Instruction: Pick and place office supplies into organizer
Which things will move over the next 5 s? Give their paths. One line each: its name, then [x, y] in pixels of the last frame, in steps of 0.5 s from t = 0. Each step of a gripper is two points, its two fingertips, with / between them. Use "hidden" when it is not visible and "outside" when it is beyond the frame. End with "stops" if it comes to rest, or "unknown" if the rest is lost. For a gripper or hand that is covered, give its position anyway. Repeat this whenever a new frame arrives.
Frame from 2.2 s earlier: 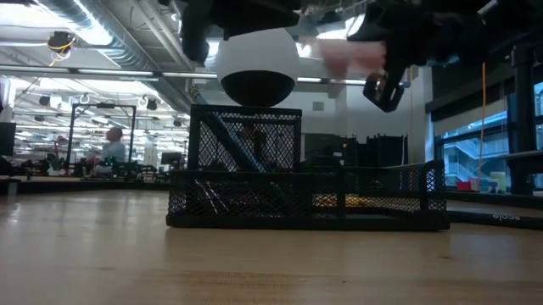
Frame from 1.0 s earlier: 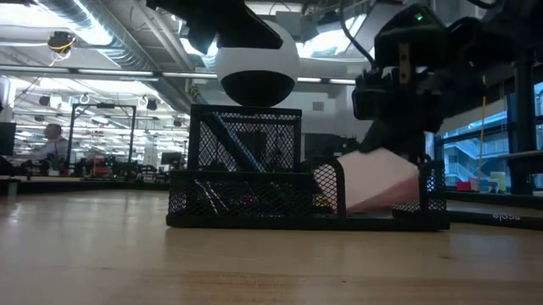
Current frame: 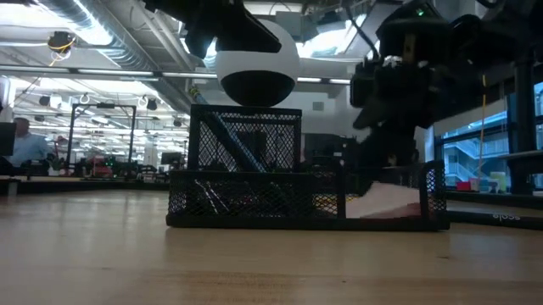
robot's left gripper: [277, 43]/[279, 48] [275, 48]/[276, 53] [254, 56]/[255, 55] [269, 115]/[271, 113] [288, 147]/[293, 148] [286, 169]/[291, 171] [283, 181]/[292, 181] [283, 181]/[292, 181] [290, 188]/[297, 188] [294, 184]/[296, 184] [306, 145]/[306, 145]
robot's right gripper: [353, 136]/[352, 162] [341, 98]/[336, 118] [332, 109]/[325, 120] [330, 121]/[324, 126] [334, 130]/[329, 135] [333, 130]/[329, 135] [333, 130]/[329, 135] [333, 130]/[329, 135] [333, 130]/[329, 135] [334, 130]/[329, 135] [337, 136]/[332, 141]

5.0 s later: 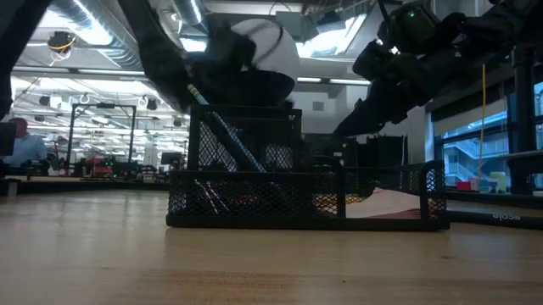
black mesh desk organizer: [297, 180] [297, 180] [289, 180] [278, 180] stops
black binder clip: [299, 152] [302, 41] [268, 98] [256, 181] [252, 191] [249, 200] stops
blue pencil: [242, 151] [242, 151] [257, 146] [280, 138] stops
robot's left gripper: [306, 145]/[306, 145] [309, 27]/[309, 27] [281, 87]/[281, 87] [277, 154]/[277, 154] [283, 114]/[282, 112] [252, 12]/[253, 5] [289, 23]/[291, 16] [311, 34]/[312, 30] [306, 47]/[306, 46] [282, 94]/[281, 92] [247, 134]/[239, 137]
robot's right gripper: [337, 136]/[332, 141] [346, 158]/[344, 161] [344, 157]/[344, 160] [344, 157]/[344, 160] [344, 157]/[344, 161] [344, 156]/[345, 161] [342, 154]/[343, 159] [340, 152]/[341, 158] [338, 149]/[339, 154] [331, 140]/[332, 144] [333, 142]/[333, 146]

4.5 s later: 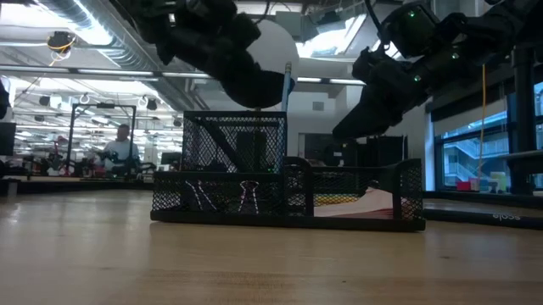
pink sticky note pad: [365, 206] [365, 206] [365, 206] [365, 206] [365, 206] [371, 206] [382, 206] [384, 207] stops
black mesh desk organizer: [279, 180] [279, 180] [279, 180] [279, 180] [279, 180] [286, 181] [297, 181] [299, 181] stops
black binder clip: [249, 200] [249, 200] [249, 200] [249, 200] [249, 200] [255, 200] [265, 201] [267, 201] stops
blue pencil: [283, 138] [283, 138] [283, 138] [283, 138] [283, 138] [288, 138] [296, 138] [298, 138] stops
robot's left gripper: [282, 94]/[281, 92] [247, 134]/[239, 137] [236, 145]/[224, 151] [239, 148]/[218, 159] [247, 169]/[224, 181] [256, 185]/[233, 197] [259, 186]/[242, 196] [255, 189]/[243, 196] [251, 192]/[244, 196] [256, 189]/[248, 193] [254, 189]/[250, 192]

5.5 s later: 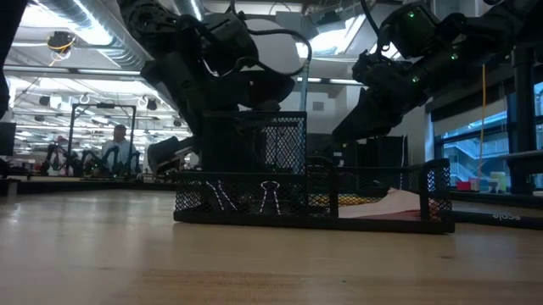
pink sticky note pad: [388, 207] [388, 207] [388, 207] [388, 207] [388, 207] [381, 207] [376, 207] stops
black binder clip: hidden [248, 164] [243, 51] [236, 107] [230, 163] [237, 193] [241, 197] stops
robot's left gripper: [252, 189]/[252, 189] [247, 150]/[247, 150] [238, 47]/[238, 47] [226, 56]/[226, 56] [223, 146]/[223, 146] [235, 149]/[229, 152] [242, 60]/[238, 57] [236, 78]/[236, 77] [244, 136]/[246, 135] [246, 178]/[253, 181] [245, 189]/[255, 193]
robot's right gripper: [331, 142]/[333, 146] [333, 144]/[334, 148] [332, 143]/[334, 148] [332, 143]/[334, 148] [332, 143]/[334, 149] [332, 143]/[334, 149] [333, 144]/[335, 150] [335, 151]/[339, 156] stops

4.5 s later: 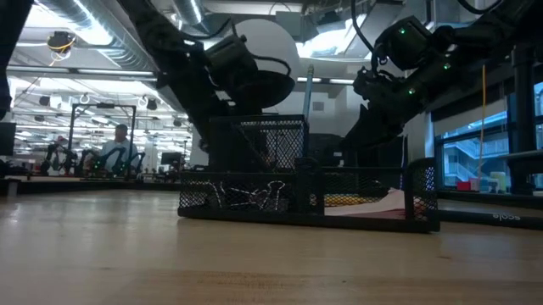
pink eraser: hidden hidden hidden hidden hidden [249, 51] [243, 36] [243, 134] [243, 163] [244, 184] [246, 195]
robot's left gripper: [246, 178]/[253, 181] [245, 189]/[255, 193] [246, 202]/[255, 206] [255, 204]/[256, 205] [252, 170]/[253, 170] [249, 77]/[249, 76] [250, 42]/[249, 41] [252, 142]/[252, 142] [252, 170]/[251, 172] [255, 167]/[252, 169] [271, 119]/[266, 117]

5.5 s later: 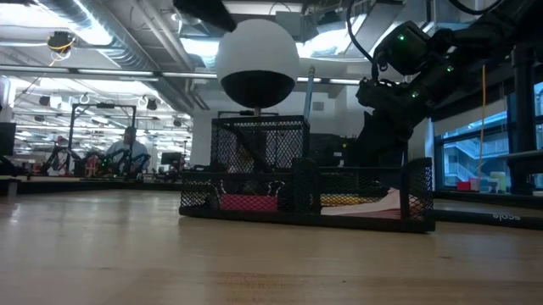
yellow-handled scissors: [356, 201] [356, 201] [356, 201] [356, 201] [356, 201] [356, 201] [356, 201] [356, 201] [361, 186] [342, 111] [303, 24]
robot's left gripper: [233, 30]/[229, 25] [226, 76]/[223, 71] [217, 109]/[216, 107] [216, 112]/[216, 110] [216, 112]/[215, 111] [215, 113]/[214, 112] [214, 116]/[213, 115] [214, 116]/[213, 114] [212, 119]/[211, 118] [211, 120]/[210, 119] [209, 124]/[207, 123]
robot's right gripper: [346, 165]/[350, 169] [340, 148]/[347, 155] [332, 163]/[341, 168] [322, 201]/[333, 201] [326, 196]/[337, 196] [329, 210]/[341, 209] [330, 220]/[338, 217] [332, 219]/[335, 217] [330, 191]/[333, 190] [308, 106]/[310, 107] outside

